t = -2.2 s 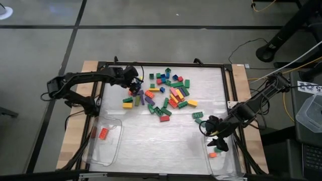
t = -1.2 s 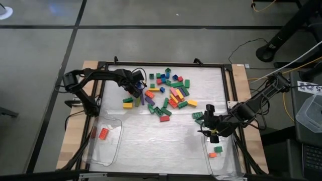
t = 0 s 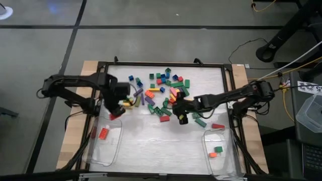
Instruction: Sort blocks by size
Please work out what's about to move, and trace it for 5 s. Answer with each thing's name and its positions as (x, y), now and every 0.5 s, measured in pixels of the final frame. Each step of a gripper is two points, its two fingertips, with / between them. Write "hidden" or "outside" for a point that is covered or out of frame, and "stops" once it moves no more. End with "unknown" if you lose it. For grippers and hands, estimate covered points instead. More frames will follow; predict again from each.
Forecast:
orange studded brick: (115, 116) (114, 123) (114, 130) (113, 134) stops
red-orange studded brick: (173, 103) (172, 103) (172, 103) (171, 103) (170, 103) (170, 104) (169, 104) (166, 105) (164, 110) (162, 113) (162, 114)
narrow yellow block: (174, 99) hidden hidden hidden (170, 100) (170, 100) (169, 100) (165, 101) (163, 105) (162, 109) (162, 110)
robot's left gripper: (114, 115)/(115, 116) (104, 125)/(107, 129) (104, 124)/(108, 129) (108, 124)/(112, 128) (111, 121)/(114, 126) (114, 121)/(117, 126) (123, 118)/(125, 123) (136, 109)/(138, 115) (153, 112)/(153, 118) (160, 113)/(160, 119) (162, 112)/(161, 117)
robot's right gripper: (173, 112)/(172, 103) (172, 109)/(174, 101) (173, 107)/(176, 99) (174, 107)/(178, 100) (173, 107)/(176, 102) (173, 110)/(177, 104) (173, 110)/(175, 104) (169, 109)/(172, 103) (168, 114)/(169, 108) (166, 118)/(167, 112) (165, 120)/(166, 114)

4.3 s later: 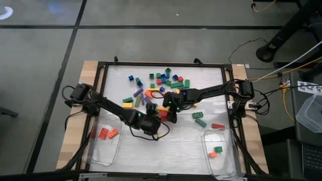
red-orange studded brick: (163, 113) (162, 114) (162, 114) (162, 115) (162, 117) (161, 121) (159, 126) (145, 126) (126, 128) hidden hidden
narrow yellow block: (163, 108) (162, 109) (162, 110) (162, 112) (160, 113) (156, 112) (151, 108) stops
robot's left gripper: (158, 113)/(158, 119) (162, 112)/(161, 117) (162, 112)/(162, 117) (162, 115)/(162, 118) (160, 119)/(160, 122) (159, 122)/(159, 125) (157, 124)/(157, 127) (150, 121)/(150, 124) (117, 131)/(118, 134) (104, 134)/(106, 137) (104, 132)/(106, 135)

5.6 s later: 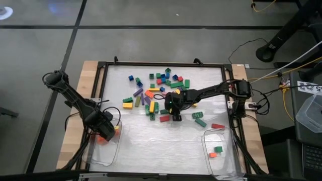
red-orange studded brick: (102, 139) (103, 151) stops
long green brick: (166, 112) (164, 111) (157, 108) (149, 105) (146, 104) (144, 104) (143, 104) (137, 113) (127, 123) (116, 131) (106, 139)
robot's left gripper: (100, 129)/(104, 132) (104, 130)/(107, 133) (130, 121)/(132, 124) (138, 107)/(141, 109) (139, 101)/(142, 102) (141, 101)/(144, 103) (143, 104)/(144, 104) (138, 105)/(139, 106) (109, 128)/(110, 130) (108, 126)/(110, 130) (110, 124)/(112, 127)
robot's right gripper: (170, 114)/(170, 111) (170, 114)/(170, 111) (162, 109)/(161, 106) (152, 103)/(152, 99) (150, 102)/(150, 98) (148, 105)/(148, 101) (148, 105)/(148, 100) (150, 103)/(150, 96) (169, 105)/(168, 99) (176, 106)/(175, 100) (184, 108)/(182, 102)

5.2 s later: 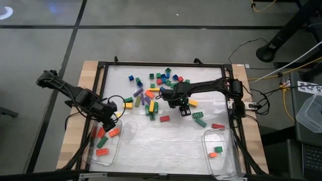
green studded brick: hidden (180, 104) hidden (144, 99) (137, 101) (134, 101) (133, 102) (132, 102) hidden (111, 147) (111, 147)
robot's left gripper: (111, 123)/(113, 127) (112, 121)/(114, 125) (125, 111)/(126, 116) (135, 107)/(136, 113) (134, 102)/(137, 107) (136, 100)/(138, 105) (137, 102)/(137, 105) (135, 103)/(136, 106) (109, 129)/(110, 131) (107, 131)/(110, 135) (111, 127)/(113, 131)
robot's right gripper: (184, 109)/(183, 103) (183, 110)/(181, 104) (175, 108)/(175, 106) (150, 105)/(149, 103) (137, 106)/(136, 103) (132, 107)/(130, 104) (132, 108)/(130, 104) (132, 108)/(129, 102) (155, 97)/(155, 89) (168, 104)/(168, 97) (168, 114)/(168, 107)

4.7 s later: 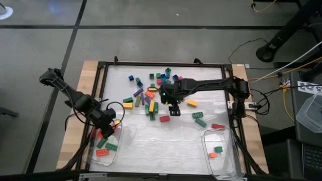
red rectangular block: (165, 119) (165, 119) (165, 119) (160, 117) (153, 114) (145, 111) (141, 109) (138, 107) (136, 106) stops
robot's left gripper: (108, 131)/(110, 134) (112, 127)/(114, 131) (113, 126)/(115, 130) (116, 122)/(118, 126) (129, 117)/(130, 122) (132, 112)/(134, 115) (133, 109)/(135, 111) (133, 107)/(136, 109) stops
robot's right gripper: (170, 111)/(170, 104) (169, 117)/(168, 110) (168, 122)/(167, 115) (168, 121)/(167, 117) (164, 121)/(163, 116) (150, 114)/(149, 109) (141, 112)/(141, 106) (139, 110)/(138, 105) stops

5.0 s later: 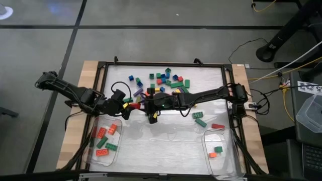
red rectangular block: (135, 106) (134, 105) (130, 104) (114, 133) (112, 141) stops
wide yellow brick: (192, 103) (192, 103) (192, 103) (192, 103) (192, 103) (194, 104) (196, 105) (194, 108) (190, 110) (187, 111) (183, 111)
robot's left gripper: (134, 107)/(134, 107) (133, 106)/(134, 107) (128, 105)/(129, 106) (111, 132)/(111, 133) (108, 130)/(110, 133) (108, 130)/(110, 133) (109, 128)/(111, 132) stops
robot's right gripper: (139, 108)/(138, 103) (139, 107)/(139, 101) (139, 106)/(139, 101) (161, 105)/(161, 100) (181, 100)/(182, 96) (193, 106)/(195, 101) (193, 107)/(194, 103) (192, 108)/(194, 104) (175, 111)/(177, 107) (173, 110)/(174, 106) (172, 106)/(174, 103)

